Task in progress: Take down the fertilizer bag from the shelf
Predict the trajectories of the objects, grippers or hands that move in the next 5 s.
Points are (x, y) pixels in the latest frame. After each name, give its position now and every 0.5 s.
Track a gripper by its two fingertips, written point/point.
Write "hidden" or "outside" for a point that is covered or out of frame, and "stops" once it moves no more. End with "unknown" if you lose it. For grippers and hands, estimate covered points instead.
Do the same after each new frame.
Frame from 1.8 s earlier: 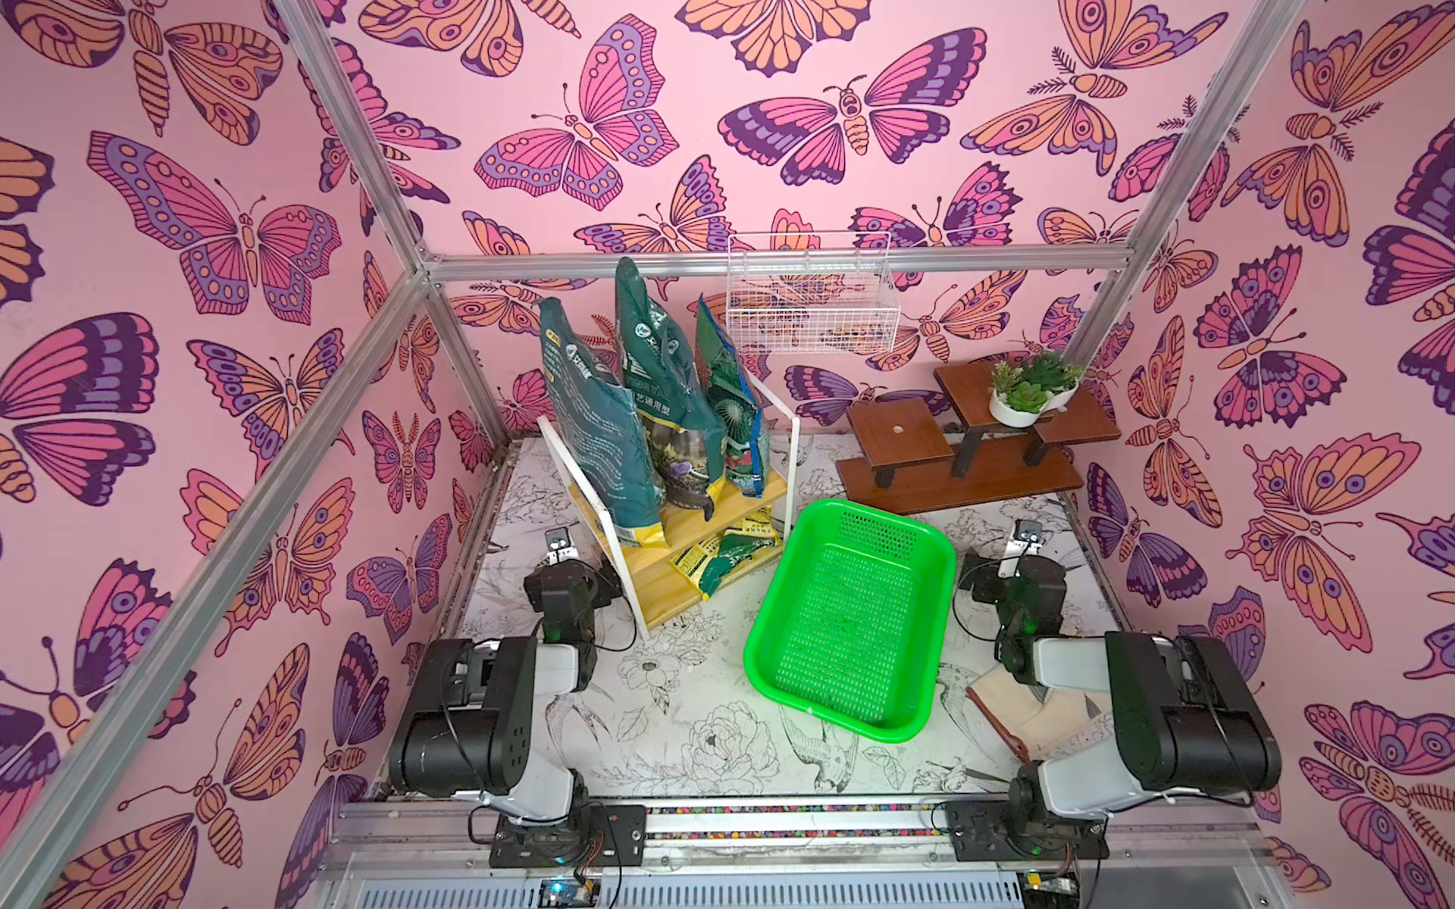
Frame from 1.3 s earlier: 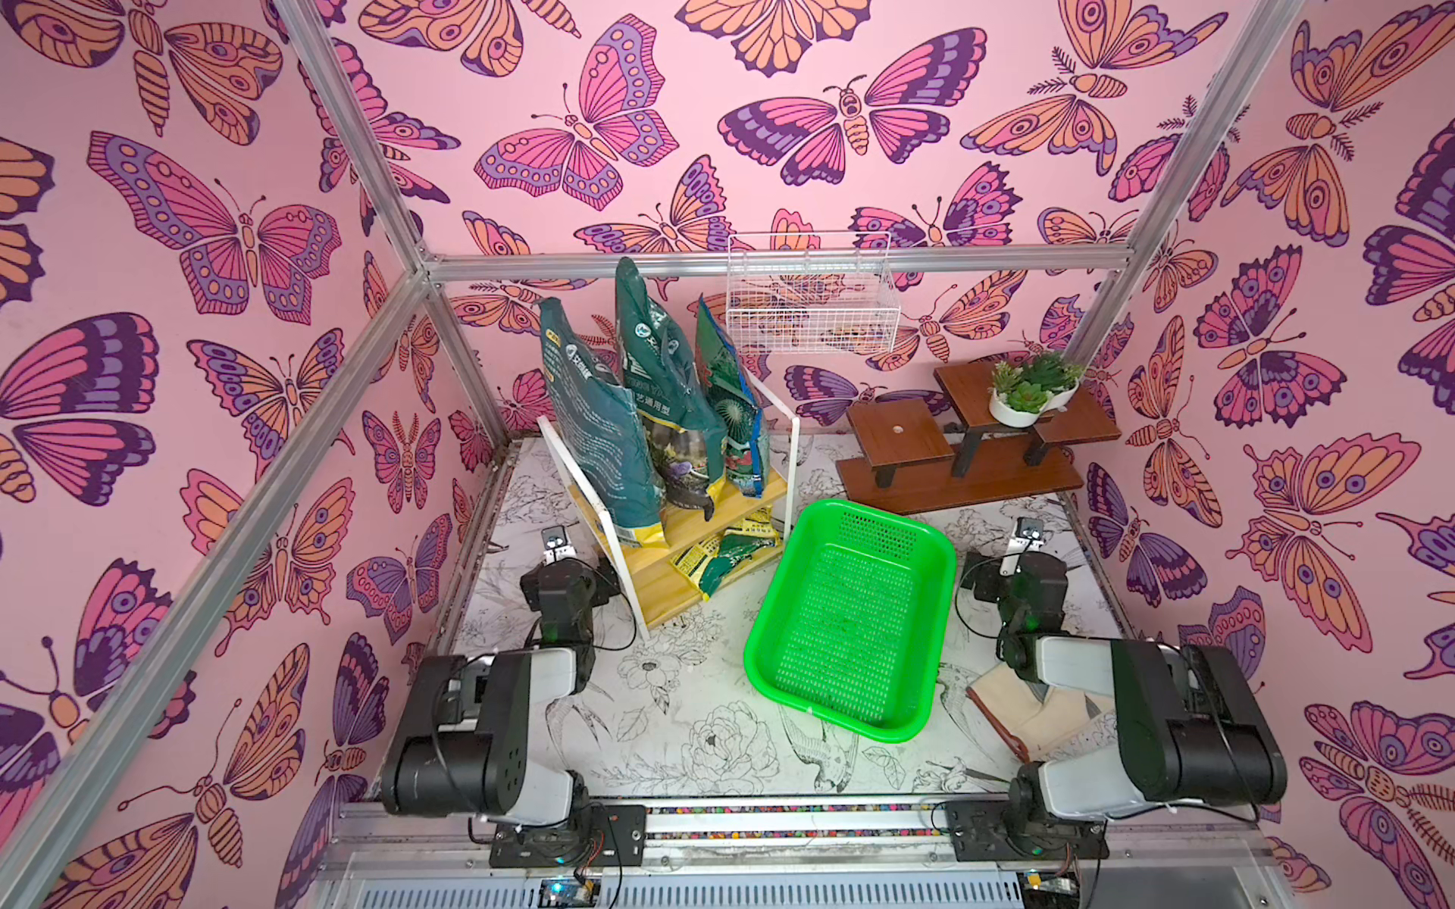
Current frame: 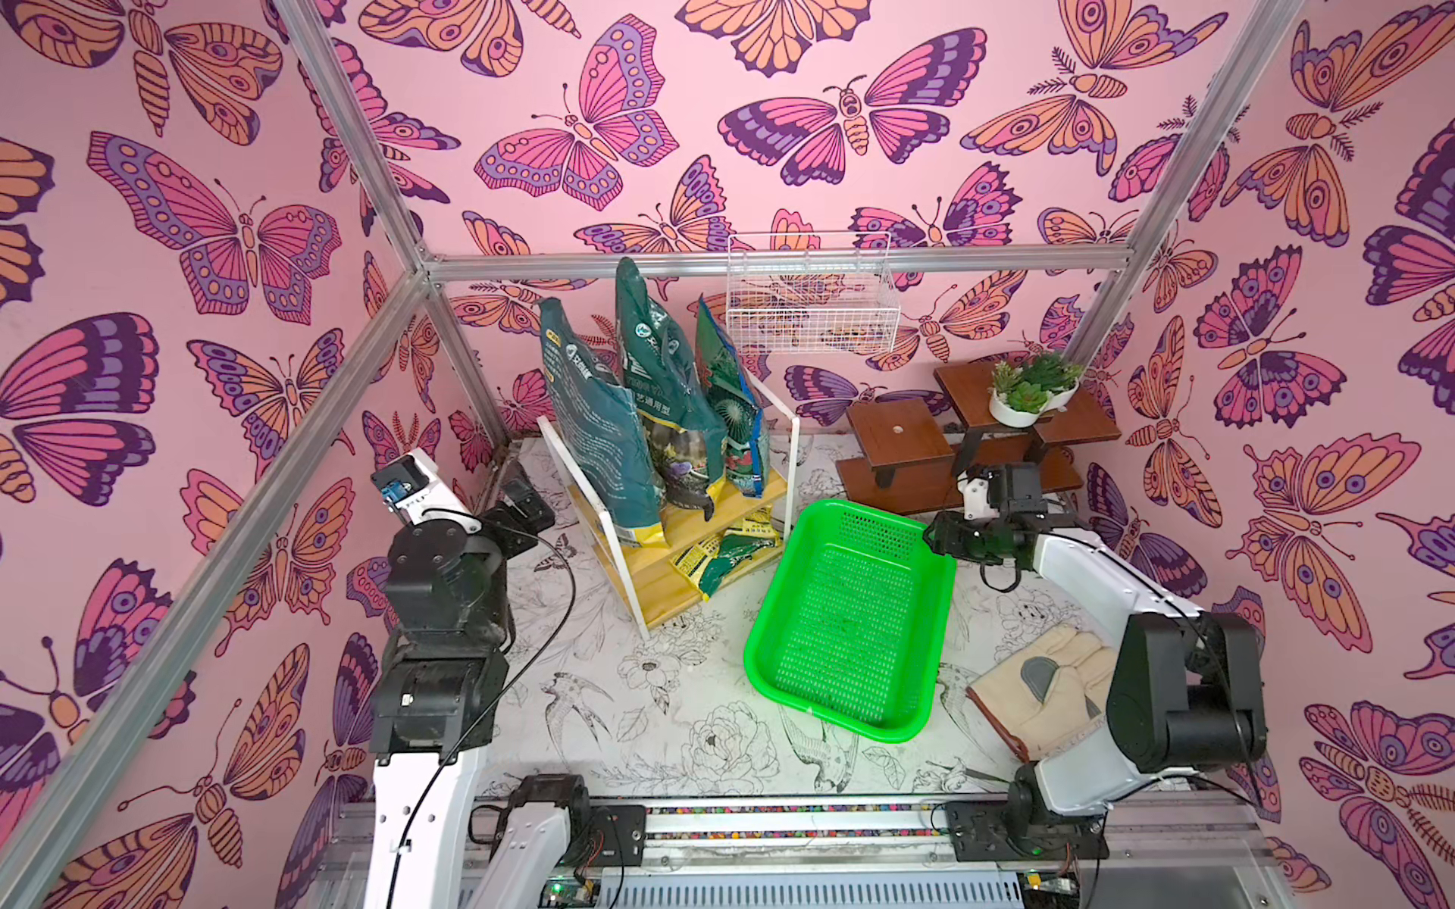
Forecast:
green plastic basket: (852, 618) (848, 609) (868, 607) (880, 605) (882, 604) (882, 604) (912, 603) stops
robot's left gripper: (445, 500)/(519, 463) (467, 502)/(536, 467) (480, 521)/(547, 487) (487, 530)/(552, 497) (488, 533)/(552, 498) (479, 540)/(544, 504) (473, 546)/(538, 509) (473, 545)/(539, 509) (465, 536)/(534, 500) (467, 503)/(536, 468) (476, 502)/(543, 467)
robot's right gripper: (924, 537)/(953, 544) (934, 550)/(944, 553) (984, 580)/(992, 586) (995, 584)/(1041, 610) (824, 587)/(864, 573) (770, 644)/(795, 627) (786, 629)/(797, 623) (797, 590)/(808, 587) (760, 570)/(817, 558) (760, 471)/(820, 450) (729, 405)/(774, 383)

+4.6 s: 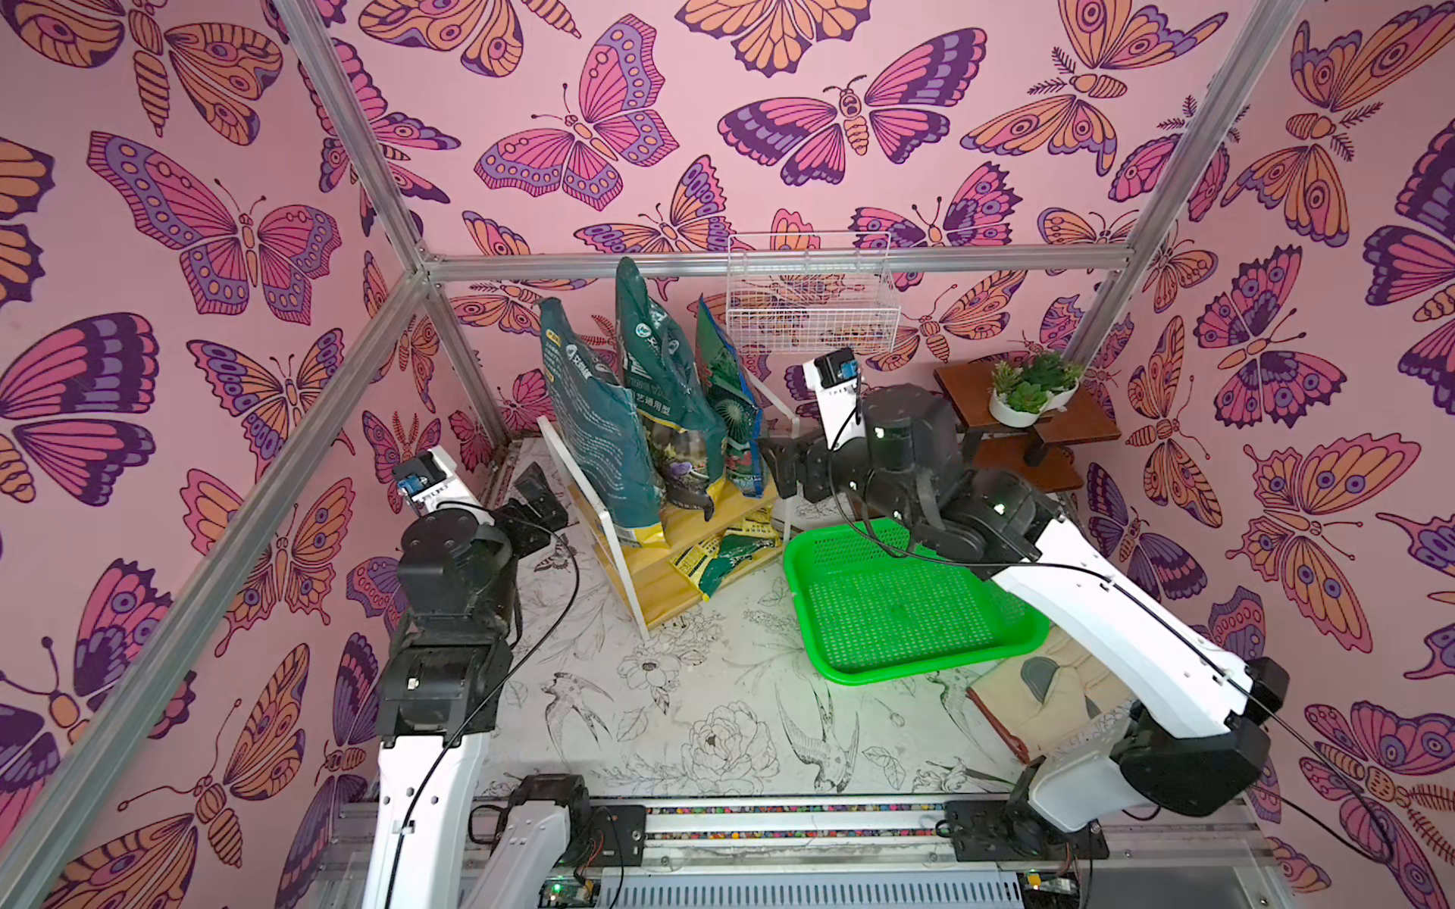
small green and blue fertilizer bag: (730, 405) (730, 405) (730, 405) (730, 405) (740, 409) (779, 419) (837, 433) (918, 464) (960, 514) (975, 543) (959, 553)
robot's left gripper: (469, 501)/(538, 467) (477, 500)/(543, 465) (479, 500)/(545, 466) (479, 502)/(546, 468) (478, 502)/(545, 468) (470, 497)/(539, 463) (474, 436)/(540, 405) (641, 436)/(703, 434) (696, 474)/(761, 483) stops
robot's right gripper: (759, 446)/(819, 422) (724, 400)/(765, 379) (719, 391)/(743, 378) (728, 381)/(730, 381) (733, 379)/(735, 378) (779, 374)/(780, 373) (849, 392)/(851, 390) (940, 415)/(942, 414) (973, 475)/(975, 475) (983, 519)/(984, 519) (974, 514)/(976, 514)

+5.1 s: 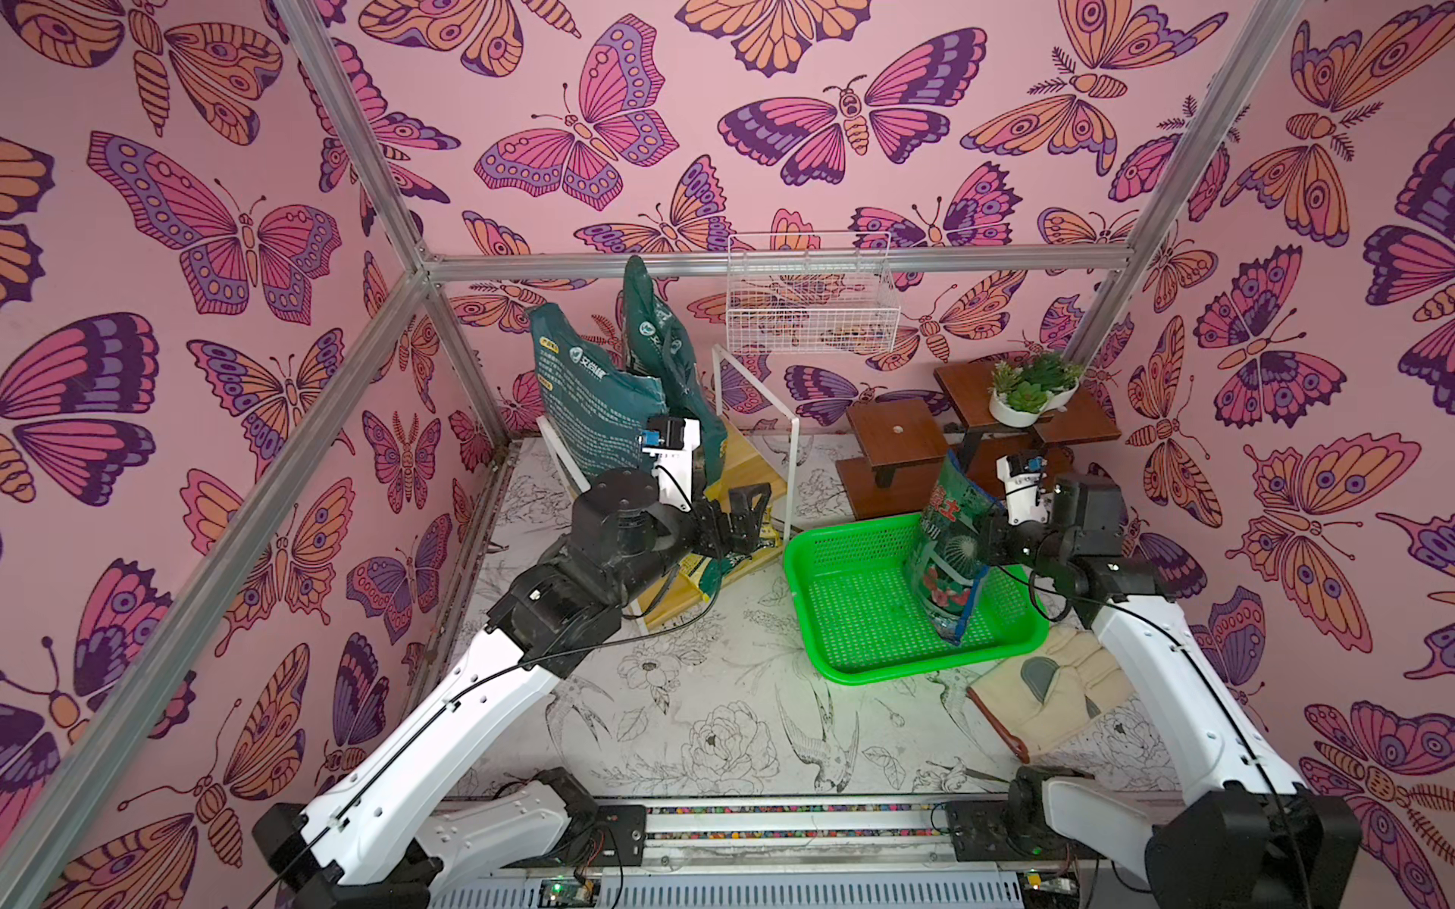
small green and blue fertilizer bag: (955, 554) (977, 553) (982, 563) stops
robot's left gripper: (704, 479)/(769, 489) (703, 481)/(768, 490) (701, 482)/(766, 492) (696, 483)/(761, 492) (688, 478)/(755, 489) (653, 464)/(724, 473) (569, 473)/(651, 472) (557, 482)/(635, 474) stops
robot's right gripper: (975, 521)/(976, 521) (998, 516)/(1000, 516) (993, 528)/(1024, 535) (983, 518)/(1032, 531) (992, 452)/(1045, 460) (877, 417)/(925, 398) (749, 444)/(788, 405) (683, 414)/(722, 377) (655, 408)/(691, 378) (677, 382)/(677, 381) (677, 382)/(678, 381)

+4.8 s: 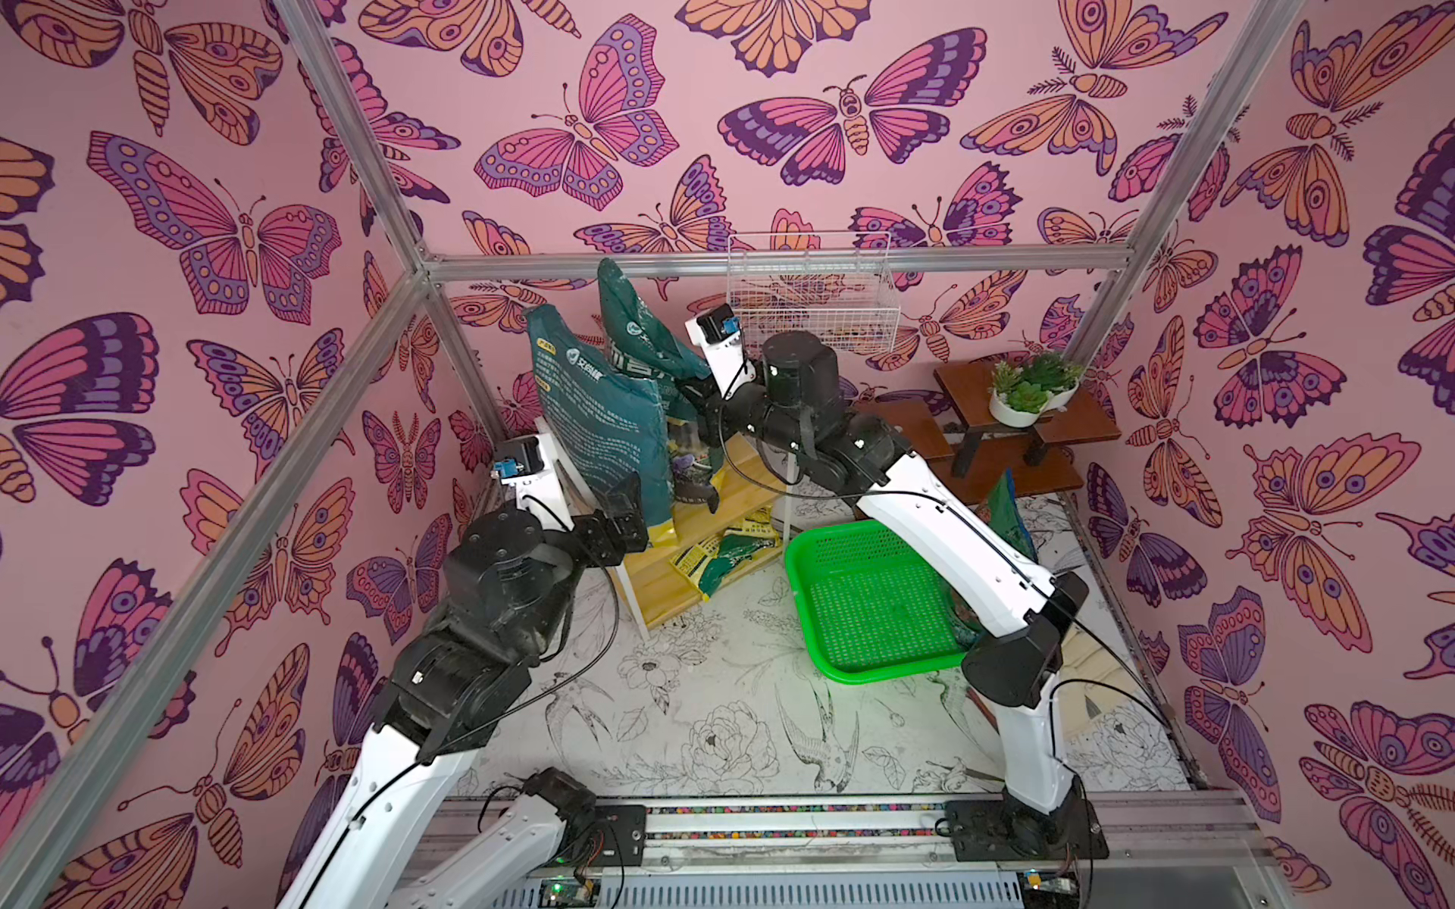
dark green flower-print fertilizer bag: (666, 391) (675, 399) (704, 416) (743, 423) (802, 438) (879, 453) (897, 478) (924, 507) (929, 523) (920, 531) (921, 540)
robot's left gripper: (561, 485)/(637, 476) (561, 486)/(637, 478) (563, 486)/(639, 478) (568, 474)/(645, 467) (613, 444)/(685, 444) (668, 429)/(740, 440) (697, 446)/(764, 456) (699, 456)/(765, 465) (694, 460)/(761, 469) (690, 461)/(757, 469) (683, 459)/(750, 466)
robot's right gripper: (675, 383)/(677, 382) (685, 385)/(687, 383) (713, 397)/(715, 396) (763, 402)/(764, 400) (830, 418)/(832, 416) (924, 438)/(926, 436) (920, 463)/(922, 461) (945, 485)/(947, 485) (947, 508)/(949, 507) (941, 516)/(943, 515) (932, 524)/(972, 518)

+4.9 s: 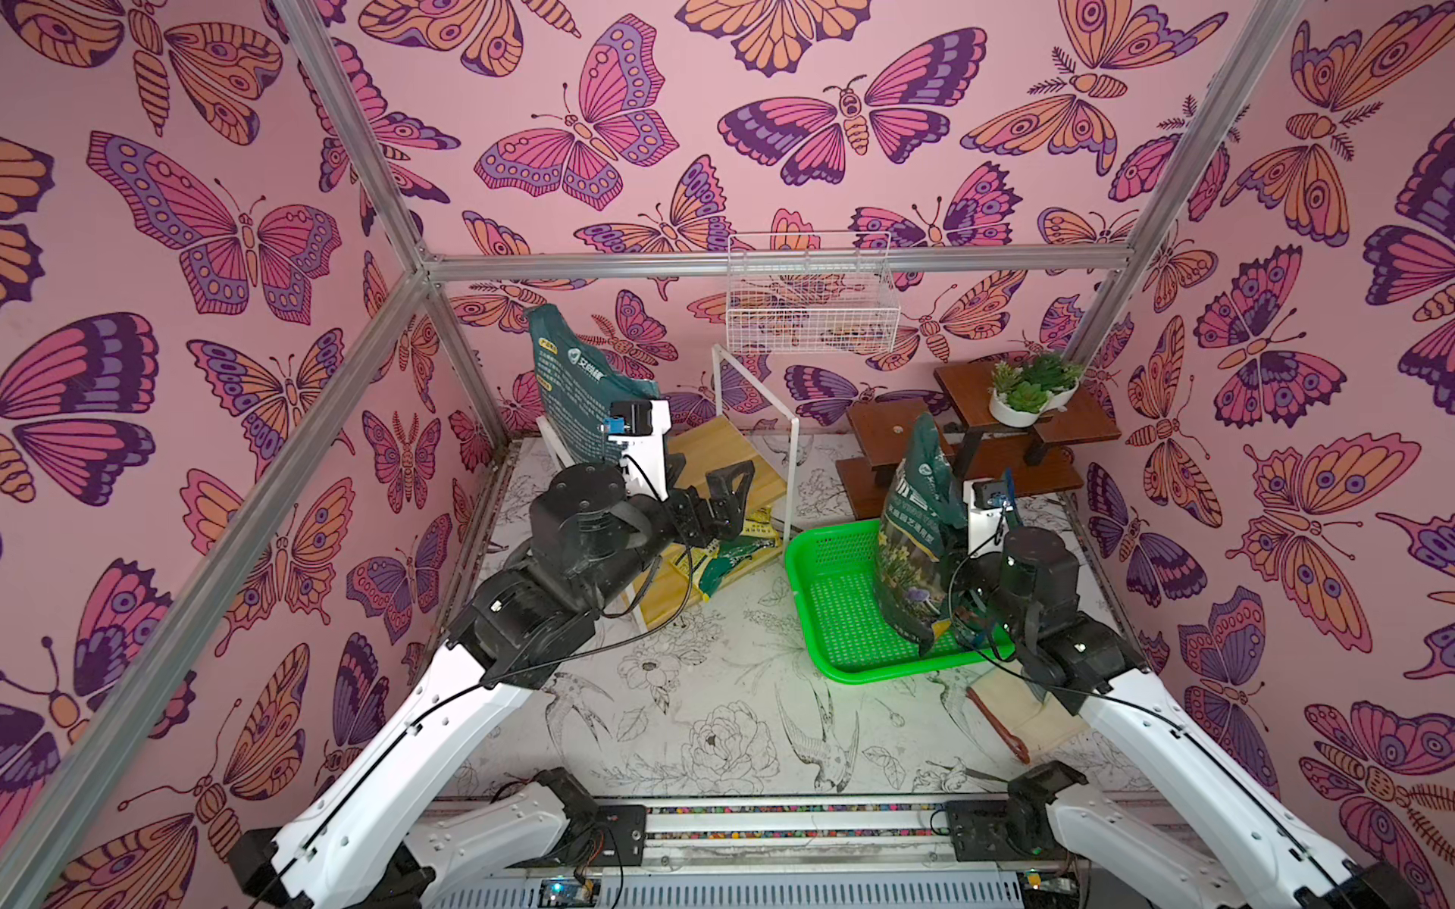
teal fertilizer bag with yellow bottom: (607, 427) (607, 427) (607, 427) (607, 427) (607, 427) (607, 427) (607, 427) (608, 427) (609, 427) (632, 438) (659, 452)
robot's left gripper: (684, 459)/(752, 467) (681, 459)/(749, 465) (675, 458)/(744, 464) (659, 457)/(729, 461) (566, 438)/(641, 425) (504, 472)/(580, 446) (507, 485)/(583, 459) stops
robot's right gripper: (940, 525)/(956, 523) (921, 521)/(976, 513) (915, 506)/(977, 493) (888, 454)/(946, 431) (788, 449)/(836, 406) (691, 462)/(729, 406) (629, 438)/(663, 385) (609, 422)/(626, 394) (617, 409)/(618, 408) (631, 406)/(633, 405) (680, 415)/(682, 413)

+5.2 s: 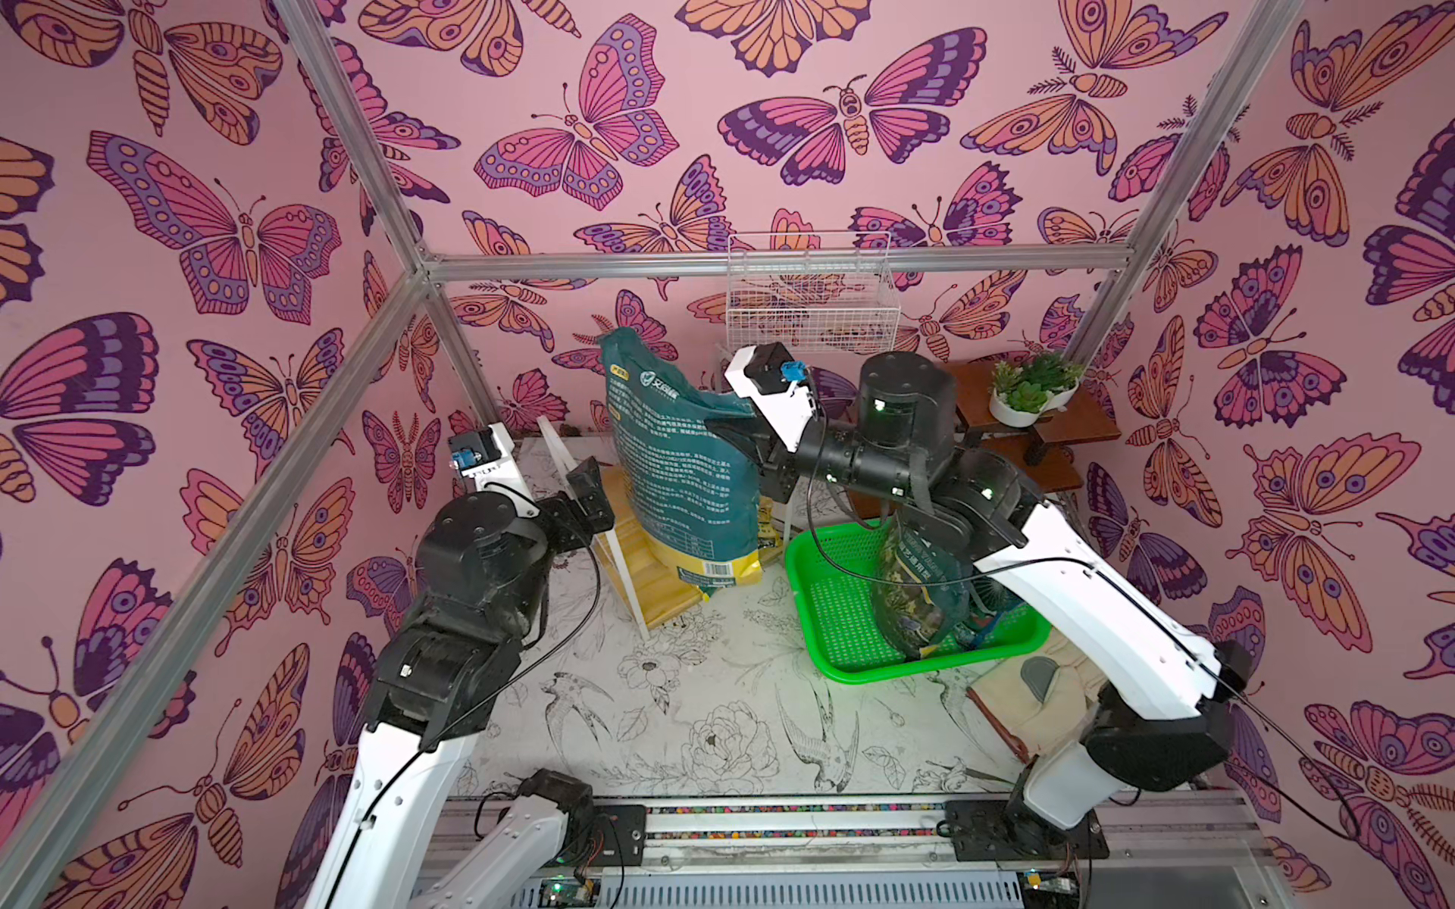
teal fertilizer bag with yellow bottom: (684, 464) (762, 484) (818, 491) (841, 509) (859, 519) (874, 525) (871, 536) (857, 550) (862, 554) (859, 561) (857, 568)
robot's left gripper: (519, 483)/(595, 462) (561, 468)/(630, 450) (580, 466)/(644, 447) (612, 462)/(675, 448) stops
robot's right gripper: (707, 422)/(708, 420) (788, 438)/(789, 436) (840, 450)/(842, 448) (854, 468)/(856, 466) (885, 457)/(886, 456) (896, 476)/(898, 475) (891, 487)/(893, 486) (875, 509)/(877, 508) (880, 530)/(881, 530) (871, 555)/(881, 549) (861, 544)/(906, 516)

